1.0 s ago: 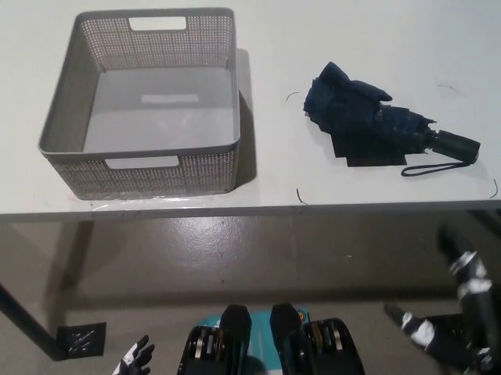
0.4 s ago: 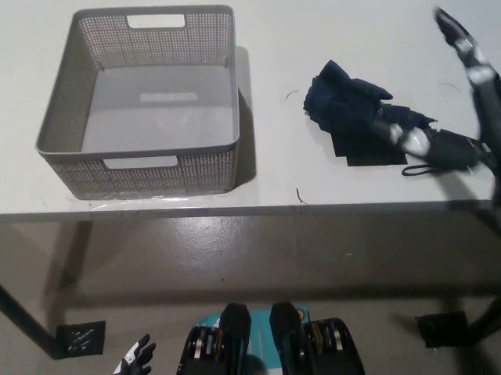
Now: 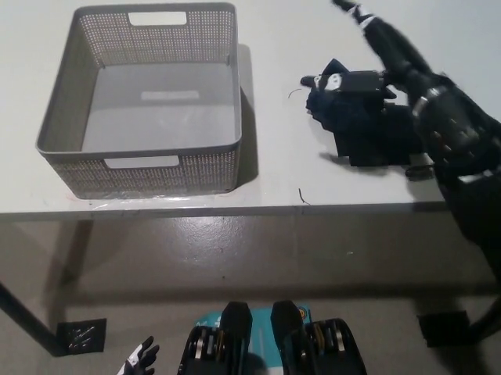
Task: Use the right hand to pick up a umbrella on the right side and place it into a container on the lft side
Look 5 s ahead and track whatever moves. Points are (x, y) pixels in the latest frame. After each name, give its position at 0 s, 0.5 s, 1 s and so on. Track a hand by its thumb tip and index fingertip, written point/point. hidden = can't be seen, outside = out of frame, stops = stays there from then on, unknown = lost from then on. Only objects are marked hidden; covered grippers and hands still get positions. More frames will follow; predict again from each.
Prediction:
folded navy umbrella: (382, 119) (382, 119) (382, 119) (383, 124) (378, 104) (272, 30) (154, 17) (116, 71) (140, 118) (154, 114) (154, 114)
left robot hand: (152, 337)/(158, 347) (157, 344)/(163, 353) (158, 343)/(164, 352) (160, 341)/(166, 350) (162, 337)/(168, 347) (163, 341)/(168, 350) (168, 347)/(173, 356) (176, 350)/(182, 360) (182, 345)/(187, 355) (186, 345)/(191, 355) (186, 345)/(191, 355)
right robot hand: (301, 80)/(332, 0) (324, 131)/(346, 74) (373, 149)/(387, 102) (380, 151)/(400, 116) (375, 131)/(396, 94) (272, 62)/(296, 19) (155, 49)/(180, 9) (134, 103)/(150, 53) (149, 124)/(164, 61) (158, 59)/(183, 3) (204, 24)/(249, 2)

